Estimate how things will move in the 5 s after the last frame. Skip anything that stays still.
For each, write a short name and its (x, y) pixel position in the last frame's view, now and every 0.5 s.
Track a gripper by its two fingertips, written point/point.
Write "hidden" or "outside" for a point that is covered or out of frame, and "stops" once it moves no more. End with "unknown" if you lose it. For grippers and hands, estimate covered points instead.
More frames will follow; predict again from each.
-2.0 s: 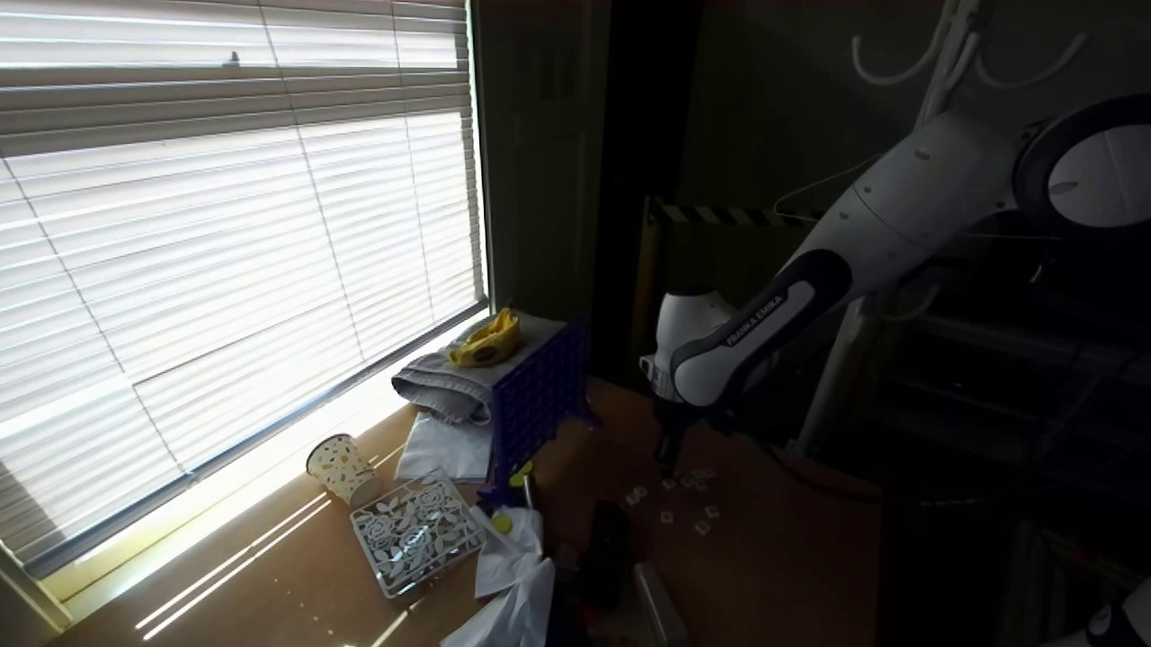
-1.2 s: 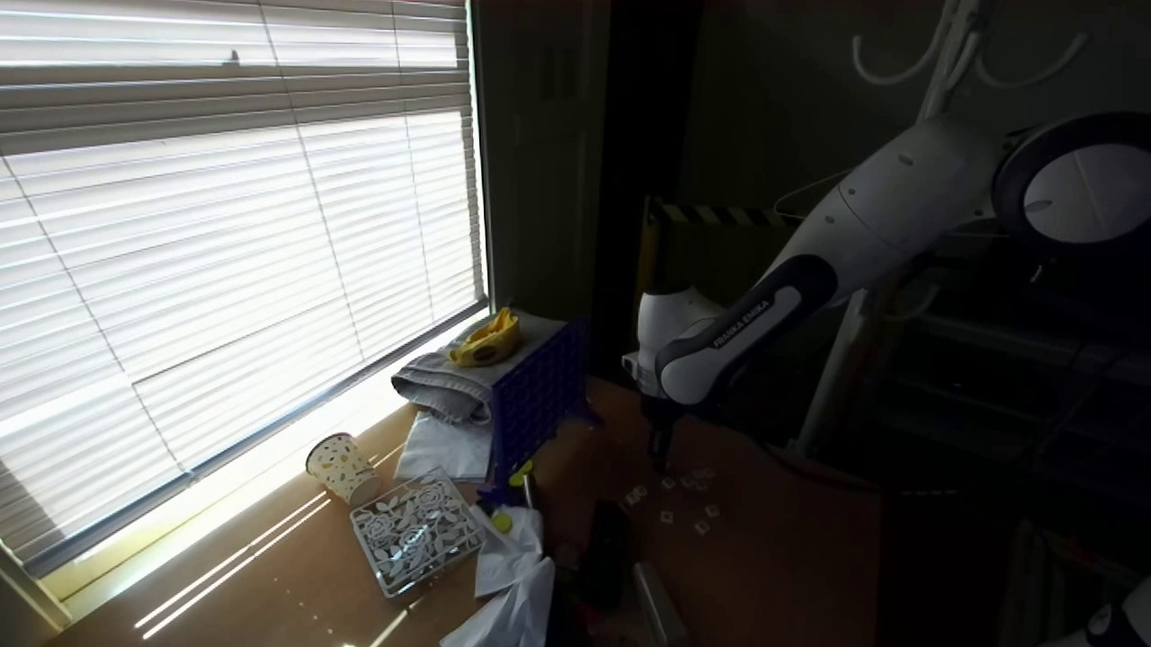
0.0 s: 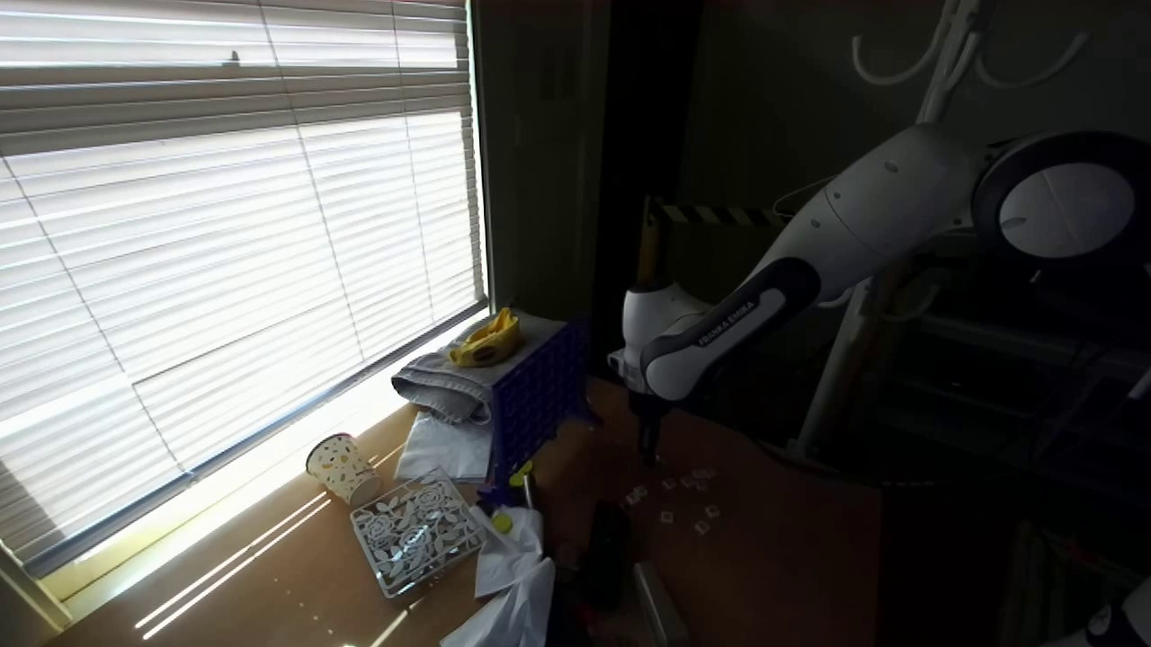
gripper: (649, 463)/(649, 463) (647, 461)/(647, 462) (645, 460)/(645, 461) (643, 460)/(643, 460) (634, 455)/(634, 456) (644, 461)/(644, 462) (664, 470)/(663, 471) (678, 470)/(678, 471) (685, 475)/(685, 475) stops

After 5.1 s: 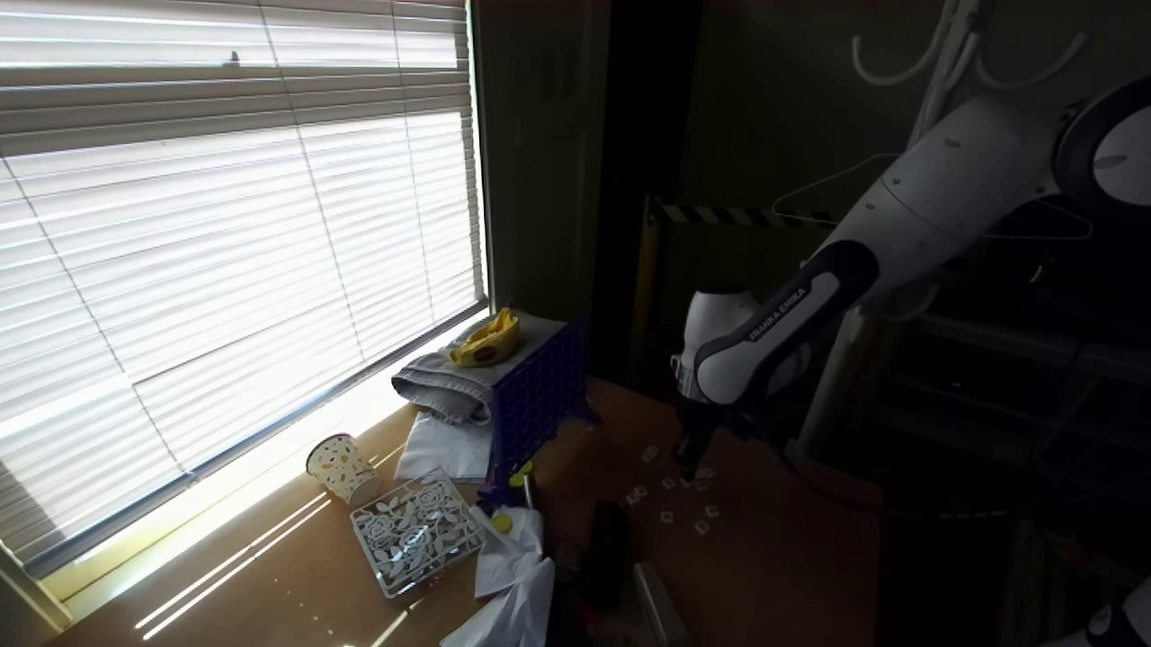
small white letter tile: (687, 482) (687, 482) (686, 478) (685, 474) (684, 467) (683, 463) (682, 462) (682, 462) (679, 460) (673, 457) (670, 453)
gripper: (687, 480)/(687, 480) (687, 484)/(687, 484) (684, 479)/(684, 479) (683, 472)/(683, 472) (684, 466)/(683, 466) (682, 456)/(681, 457) (679, 453)/(679, 453) (679, 462)/(679, 462) (680, 463)/(680, 463) (672, 454)/(672, 454) (670, 449)/(669, 449)

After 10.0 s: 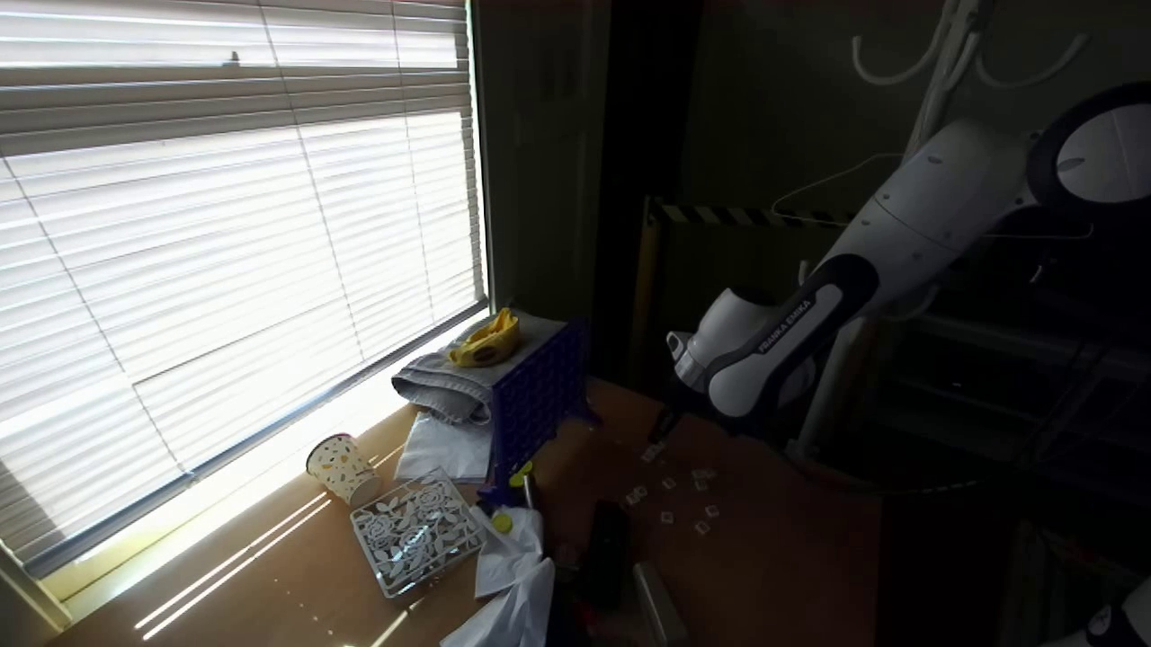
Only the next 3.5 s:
gripper: (652, 442)/(652, 443) (654, 443)/(653, 443) (657, 436)/(655, 438) (669, 418)/(653, 432) (680, 415)/(653, 436) (691, 414)/(661, 435) (711, 409)/(679, 429) (717, 400)/(686, 420)

